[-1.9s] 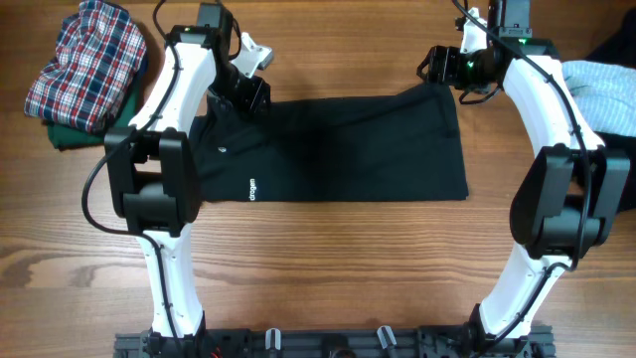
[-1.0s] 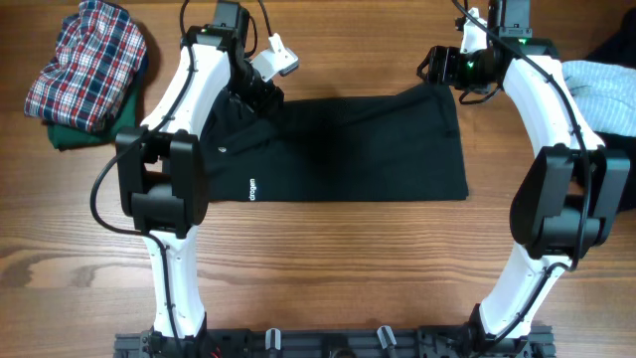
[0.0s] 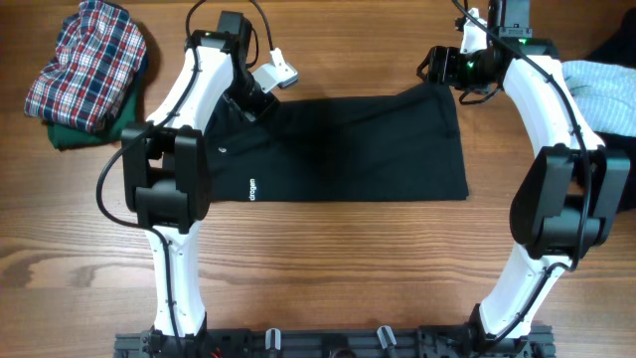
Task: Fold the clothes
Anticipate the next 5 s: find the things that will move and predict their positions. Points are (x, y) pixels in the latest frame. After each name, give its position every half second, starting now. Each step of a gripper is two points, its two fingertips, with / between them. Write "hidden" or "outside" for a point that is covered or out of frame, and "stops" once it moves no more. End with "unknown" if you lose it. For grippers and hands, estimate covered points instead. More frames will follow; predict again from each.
black shirt with white lettering: (330, 148) (330, 149) (329, 150) (329, 150) (327, 151) (324, 152) (323, 152) (322, 150) (316, 144) (311, 141) (311, 141)
robot's left gripper: (272, 115)/(272, 116) (269, 119)/(269, 120) (273, 140)/(274, 140) (273, 160)/(283, 170) (233, 121)/(247, 126) (198, 116)/(215, 111) (204, 127)/(224, 118) (215, 103)/(215, 103) (200, 76)/(210, 72) (186, 101)/(224, 86) (195, 110)/(226, 101)

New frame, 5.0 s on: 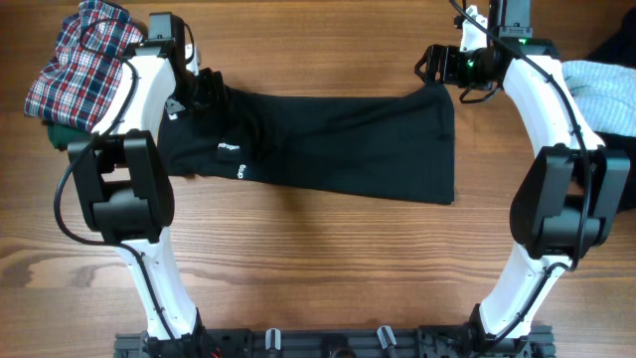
robot's left gripper: (195, 110)/(226, 101) (208, 92)/(246, 90) (237, 87)/(268, 87) (244, 106)/(273, 106) (244, 114)/(273, 114) stops
robot's right gripper: (418, 69)/(456, 75) (424, 76)/(462, 85) (428, 81)/(457, 86) (422, 85)/(450, 90) (427, 83)/(450, 85) (433, 86)/(440, 87) (438, 91)/(439, 91) (448, 80)/(451, 80) (435, 81)/(452, 84) (423, 89)/(448, 94) (435, 96)/(439, 97)

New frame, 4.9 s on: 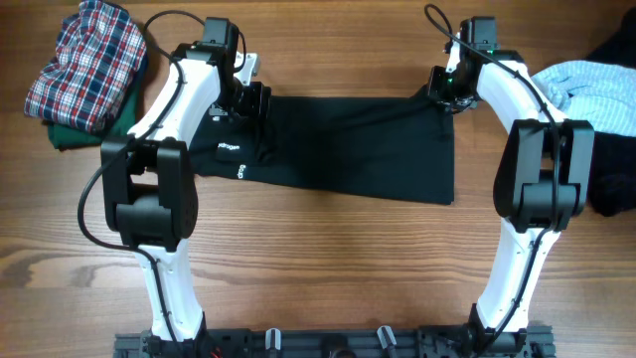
black shirt with white lettering: (316, 142) (316, 142) (317, 143) (316, 142) (316, 143) (316, 143) (316, 143) (317, 143) (319, 143) (321, 145) (330, 146)
robot's right gripper: (431, 95)/(439, 98) (437, 96)/(438, 96) (444, 95)/(444, 95) (436, 73)/(453, 73) (418, 86)/(432, 83) (420, 93)/(439, 92) (434, 91)/(437, 91) (438, 95)/(438, 95) (446, 94)/(447, 94) (451, 101)/(452, 101) (472, 100)/(472, 100)

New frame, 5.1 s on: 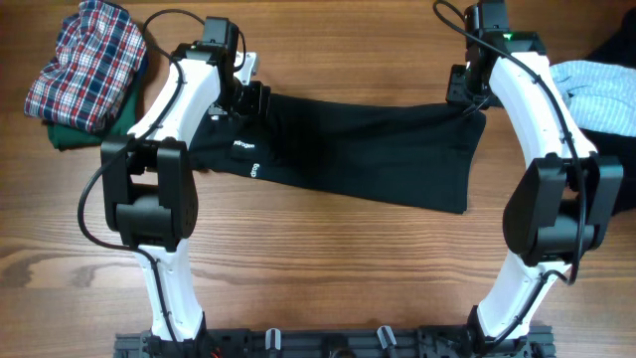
black shirt with white lettering: (332, 146) (329, 150) (327, 154) (325, 157) (325, 157) (325, 157) (325, 157) (325, 157) (325, 157) (326, 154) (321, 138)
robot's left gripper: (240, 113)/(270, 114) (237, 113)/(268, 114) (236, 113)/(267, 114) (236, 113)/(267, 114) (235, 112)/(267, 113) (234, 112)/(268, 113) (234, 112)/(268, 113) (232, 112)/(268, 113) (232, 111)/(268, 113) (231, 111)/(269, 112) (223, 110)/(264, 111)
robot's right gripper: (471, 100)/(471, 100) (456, 126)/(457, 126) (468, 146)/(469, 146) (465, 167)/(484, 170) (437, 150)/(458, 154) (404, 136)/(412, 136) (396, 147)/(397, 147) (393, 134)/(393, 134) (391, 153)/(391, 153) (386, 154)/(387, 154) (379, 126)/(380, 126)

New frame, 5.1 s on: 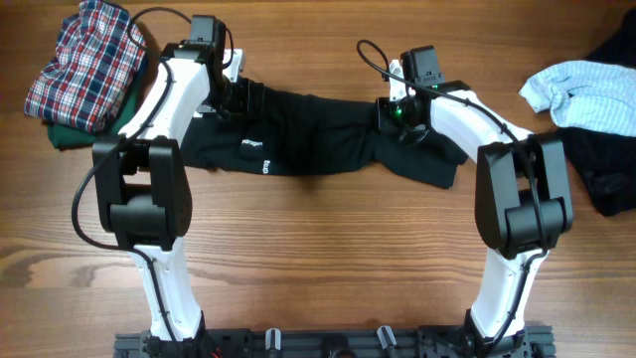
robot's left gripper: (221, 110)/(263, 110) (221, 112)/(262, 112) (240, 112)/(242, 112) (239, 112)/(243, 112) stops
robot's right gripper: (380, 120)/(381, 120) (392, 110)/(412, 110) (435, 112)/(449, 115) (455, 118)/(470, 123) (462, 138)/(471, 141) (460, 148)/(461, 149) (454, 146)/(454, 146) (437, 159)/(439, 159) (441, 130)/(465, 137) (458, 133)/(472, 139) (459, 136)/(466, 140)

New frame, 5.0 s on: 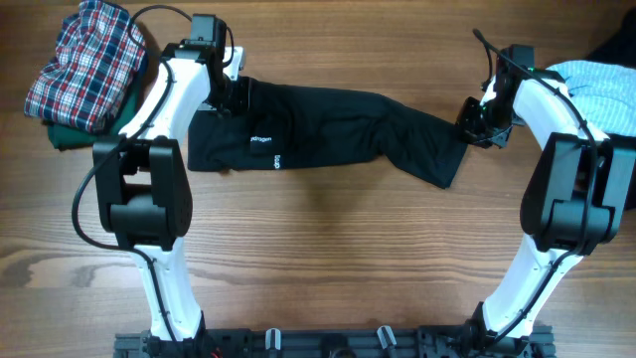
black shirt with white lettering: (324, 130) (326, 127) (336, 122) stops
robot's left gripper: (237, 108)/(245, 108) (237, 107)/(245, 108) (237, 108)/(245, 108) (237, 108)/(245, 109) (234, 105)/(263, 104) (245, 107)/(274, 107) (265, 106)/(296, 112) (267, 105)/(302, 117) (259, 104)/(295, 117) stops
robot's right gripper: (459, 136)/(466, 140) (470, 117)/(470, 117) (478, 96)/(484, 97) (466, 98)/(508, 107) (420, 87)/(461, 92) (414, 97)/(446, 103) (432, 106)/(469, 123) (467, 107)/(498, 129) (468, 113)/(498, 130) (468, 113)/(492, 129) (452, 125)/(455, 127)

